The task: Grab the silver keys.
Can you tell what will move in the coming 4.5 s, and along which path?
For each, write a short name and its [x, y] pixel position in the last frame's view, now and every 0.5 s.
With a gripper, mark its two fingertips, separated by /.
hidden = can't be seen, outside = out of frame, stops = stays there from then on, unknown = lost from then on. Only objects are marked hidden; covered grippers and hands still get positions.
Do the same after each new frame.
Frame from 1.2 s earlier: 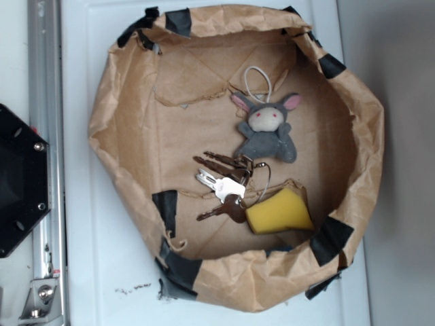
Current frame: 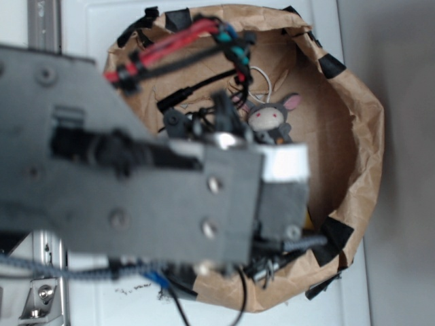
bunch of silver keys: hidden hidden [228, 185] [228, 185] [228, 185] hidden hidden hidden [230, 153] hidden
yellow sponge: [279, 213] [279, 213] [279, 213] [279, 213] [279, 213] [277, 214] [273, 215] stops
robot's right gripper: [189, 156]/[231, 225] [211, 143]/[259, 199] [219, 146]/[269, 192] [227, 150]/[276, 191] [237, 166]/[288, 207] [239, 174]/[287, 215] [252, 192]/[280, 219] [247, 187]/[260, 200] [219, 137]/[229, 156] [216, 90]/[222, 114]

